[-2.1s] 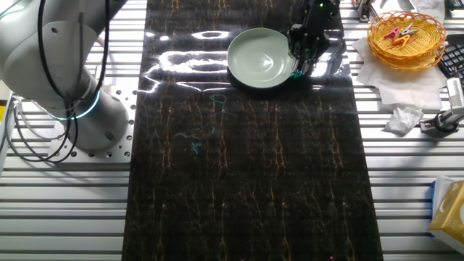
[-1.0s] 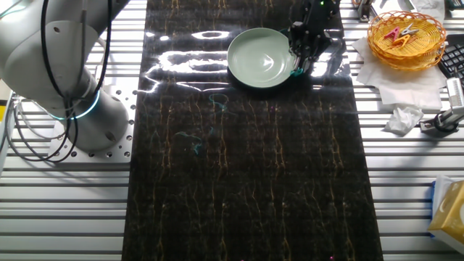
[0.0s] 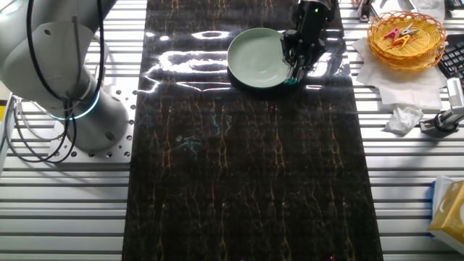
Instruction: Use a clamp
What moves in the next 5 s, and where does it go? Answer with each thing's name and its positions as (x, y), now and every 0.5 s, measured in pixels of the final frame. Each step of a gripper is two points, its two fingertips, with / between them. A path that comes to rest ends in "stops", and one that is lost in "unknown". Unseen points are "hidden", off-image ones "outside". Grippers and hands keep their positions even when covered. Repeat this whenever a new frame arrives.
teal clothespin: (291, 81) (290, 77) (289, 73) (286, 68) (284, 63) (283, 56) (282, 49) (285, 41) (288, 36) stops
gripper: (292, 80)/(296, 81) (292, 77)/(297, 78) (290, 74)/(294, 75) (286, 66)/(290, 66) (283, 59)/(288, 59) (281, 56)/(286, 55) (280, 49)/(285, 47) (285, 39)/(290, 37) (286, 37)/(290, 35) stops

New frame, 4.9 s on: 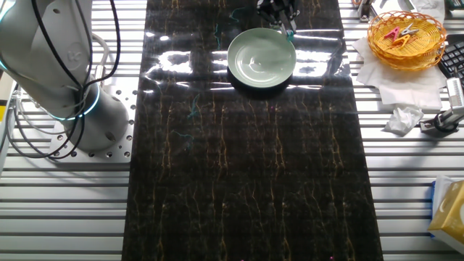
gripper: (288, 36)/(293, 34) (290, 36)/(294, 34) (291, 38)/(295, 36) (292, 39)/(297, 37) (293, 40)/(297, 38) stops

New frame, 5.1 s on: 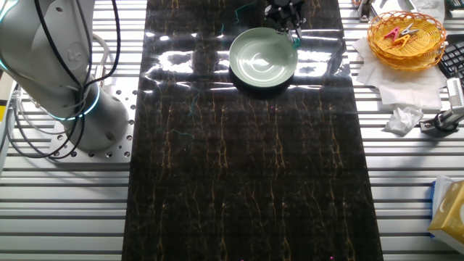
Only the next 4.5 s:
gripper: (295, 43)/(299, 41) (295, 43)/(299, 41) (295, 43)/(299, 41) (294, 43)/(300, 40) (294, 43)/(300, 40) (294, 42)/(301, 39) (291, 42)/(304, 37) (292, 39)/(305, 33) (287, 33)/(300, 28) (283, 30)/(297, 25)

